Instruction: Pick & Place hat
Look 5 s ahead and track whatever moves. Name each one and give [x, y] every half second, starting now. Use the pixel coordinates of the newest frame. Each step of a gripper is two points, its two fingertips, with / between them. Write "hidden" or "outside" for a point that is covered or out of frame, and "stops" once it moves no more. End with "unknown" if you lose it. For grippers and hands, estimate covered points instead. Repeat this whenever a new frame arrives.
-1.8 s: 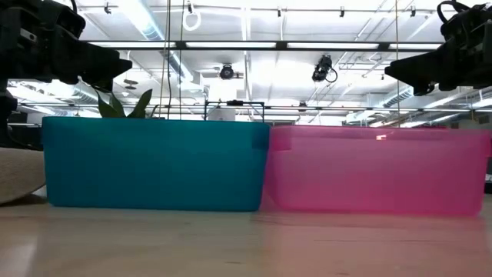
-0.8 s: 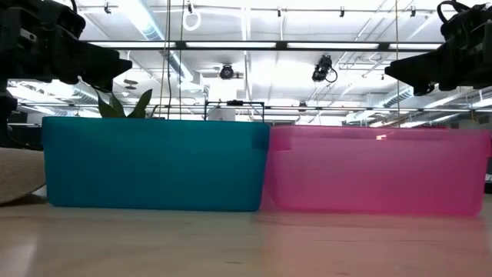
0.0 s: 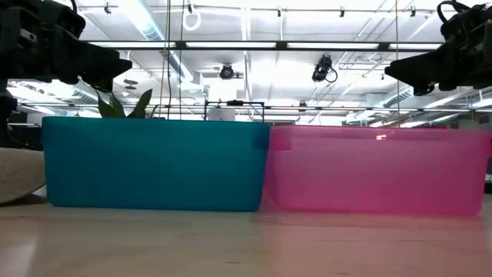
robot's right gripper: [389, 66]/[384, 71] [389, 66]/[384, 71] [389, 66]/[384, 71] [389, 66]/[384, 71] [389, 66]/[384, 71] [389, 66]/[384, 71] [389, 66]/[384, 71] [389, 66]/[384, 70] [387, 64]/[383, 68] [387, 60]/[383, 70] [388, 53]/[383, 66]

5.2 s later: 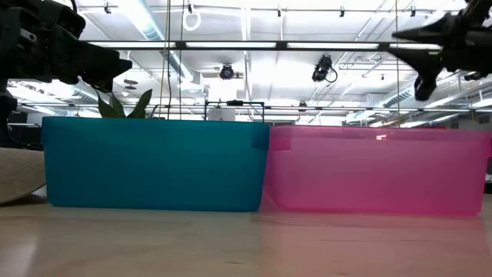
robot's right gripper: [391, 35]/[386, 48] outside outside outside outside outside outside [376, 18]/[380, 32] [434, 36]/[437, 52] outside outside

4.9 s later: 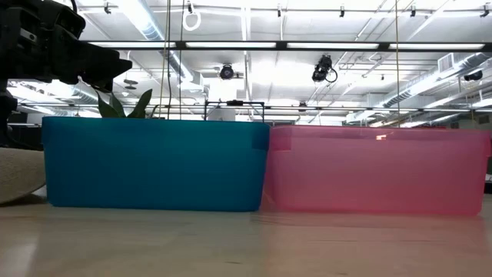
teal plastic bin: [155, 164] [155, 164] [155, 164] [155, 164] [155, 164] [155, 164] [155, 164] [155, 164] [151, 164] [146, 163] [144, 163]
black sock: hidden hidden hidden hidden hidden [434, 71] [341, 90] [334, 123] [334, 133] [333, 142] [332, 148]
robot's right gripper: outside outside outside outside outside [434, 64]/[434, 64] [333, 90]/[333, 90] [340, 129]/[340, 129] [341, 151]/[340, 152] [300, 118]/[297, 129] [338, 129]/[339, 139]

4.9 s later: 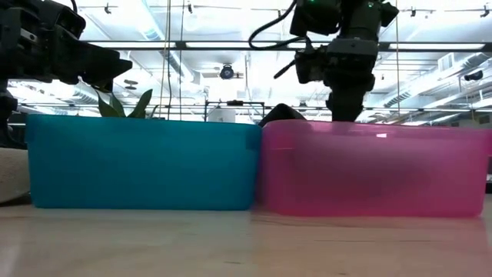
teal plastic bin: [144, 163] [144, 163] [144, 163] [144, 163] [144, 163] [144, 163] [144, 163] [144, 163] [138, 163] [134, 163] [134, 163]
black sock: [332, 148] [332, 148] [332, 148] [332, 148] [332, 148] [332, 148] [332, 148] [336, 165] hidden hidden hidden
black rounded hat: hidden hidden hidden hidden hidden hidden [326, 114] [349, 155] [365, 181] [363, 175] [365, 173]
robot's right gripper: [335, 129]/[335, 140] [348, 110]/[355, 118] [371, 130]/[390, 128] [381, 177]/[399, 177] [392, 175]/[393, 174] [361, 118]/[361, 118] [340, 86]/[340, 86] [362, 132]/[362, 132] [359, 162]/[358, 162] [360, 137]/[344, 140] [288, 57]/[292, 59]

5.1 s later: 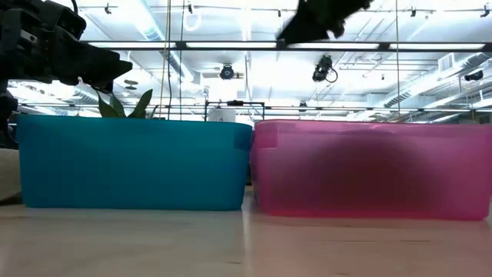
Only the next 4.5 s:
black sock: hidden hidden hidden hidden hidden hidden [307, 78] [326, 72] [330, 136] [323, 139]
robot's right gripper: [279, 38]/[288, 42] [276, 38]/[287, 46] [283, 117]/[296, 121] [290, 156]/[304, 158] [294, 168]/[301, 168] [298, 134]/[299, 134] [316, 69]/[316, 69] [330, 63]/[330, 63] [337, 154]/[337, 154] [338, 161]/[339, 161]

